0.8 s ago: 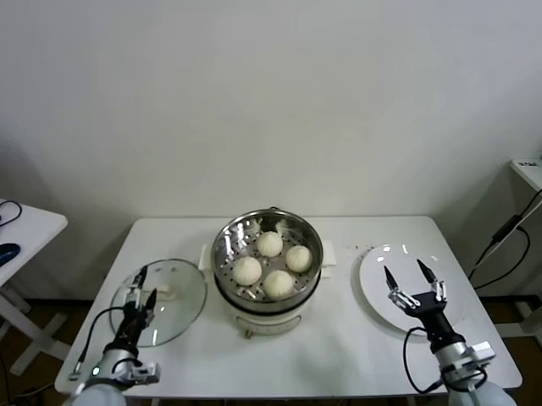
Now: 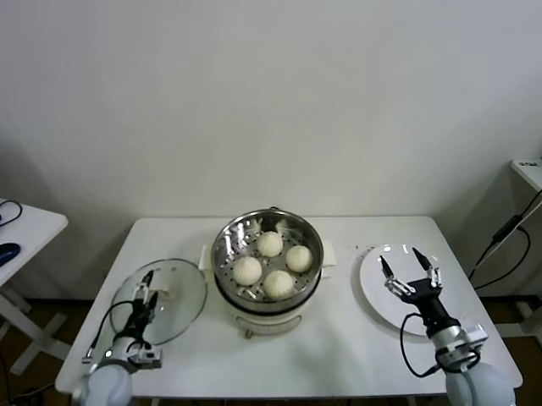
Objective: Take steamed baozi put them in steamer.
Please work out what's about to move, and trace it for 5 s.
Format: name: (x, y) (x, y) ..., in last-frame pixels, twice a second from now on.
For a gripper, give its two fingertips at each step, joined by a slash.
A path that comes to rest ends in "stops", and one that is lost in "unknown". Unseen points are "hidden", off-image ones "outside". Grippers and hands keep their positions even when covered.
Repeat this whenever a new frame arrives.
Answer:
glass lid with white handle: (158, 303) (158, 302) (158, 301) (157, 301) (147, 299) (127, 289) (120, 277) (167, 265) (208, 257) (241, 255) (263, 254)
robot's left gripper: (149, 273)/(154, 295) (151, 265)/(156, 286) (153, 261)/(159, 280) (153, 271)/(155, 278) (146, 271)/(147, 273) (115, 262)/(116, 264) (100, 245)/(101, 247) (137, 227)/(139, 230) (200, 220)/(201, 223) (237, 221)/(237, 223) (256, 219)/(256, 222)
robot's right gripper: (418, 250)/(385, 257) (415, 252)/(382, 258) (412, 255)/(379, 262) (412, 255)/(380, 262) (414, 254)/(381, 261) (415, 253)/(384, 262) (409, 263)/(380, 273) (406, 268)/(377, 278) (407, 274)/(376, 284) (408, 275)/(377, 284) (414, 276)/(383, 284)

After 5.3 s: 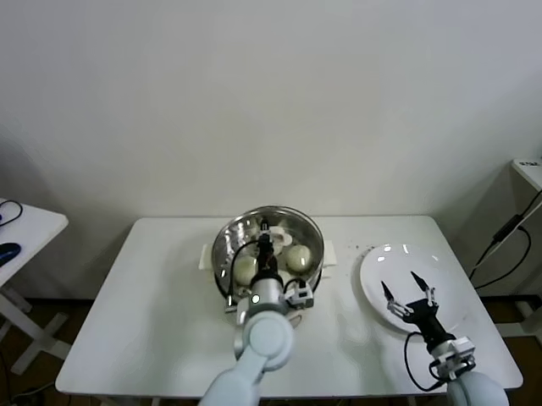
robot's left gripper: (262, 218)/(262, 220) (263, 220)/(263, 223) (264, 220)/(264, 223) (263, 221)/(264, 224) (264, 221)/(265, 224) (263, 212)/(265, 229) (259, 211)/(263, 236) (256, 216)/(262, 242) (239, 219)/(250, 246) (176, 217)/(205, 238) (133, 244)/(172, 253)
robot's right gripper: (415, 274)/(385, 282) (418, 270)/(387, 278) (418, 269)/(387, 277) (417, 269)/(386, 277) (417, 267)/(386, 276) (416, 268)/(386, 276) (415, 266)/(385, 275) (416, 266)/(386, 274) stops

